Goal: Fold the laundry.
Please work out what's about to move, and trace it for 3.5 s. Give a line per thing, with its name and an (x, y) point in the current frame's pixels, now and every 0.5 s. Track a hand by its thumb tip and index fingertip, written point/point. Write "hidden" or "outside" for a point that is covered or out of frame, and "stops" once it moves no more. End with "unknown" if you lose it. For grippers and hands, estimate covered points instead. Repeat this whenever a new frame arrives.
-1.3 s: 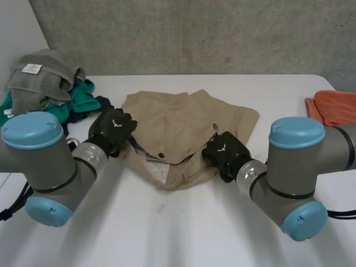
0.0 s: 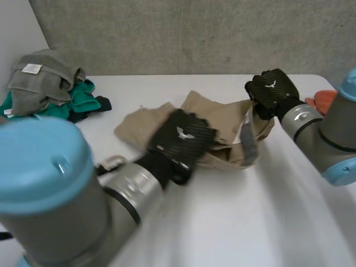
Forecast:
khaki shorts: (196, 131) (205, 148) (210, 156) (210, 151) (213, 141) (174, 121) (164, 114) (164, 111)
left robot hand: (191, 169)/(212, 143) (170, 154)/(195, 104) (144, 149)/(170, 93) (112, 161)/(134, 124) (132, 176)/(148, 137) (98, 91)/(100, 60) (99, 87)/(102, 60) (112, 110)/(120, 84)
right robot hand: (258, 109)/(249, 93) (286, 128)/(275, 90) (284, 157)/(272, 114) (235, 202)/(226, 182) (219, 149)/(205, 121) (259, 109)/(252, 87) (253, 104)/(247, 83) (232, 106)/(223, 86)

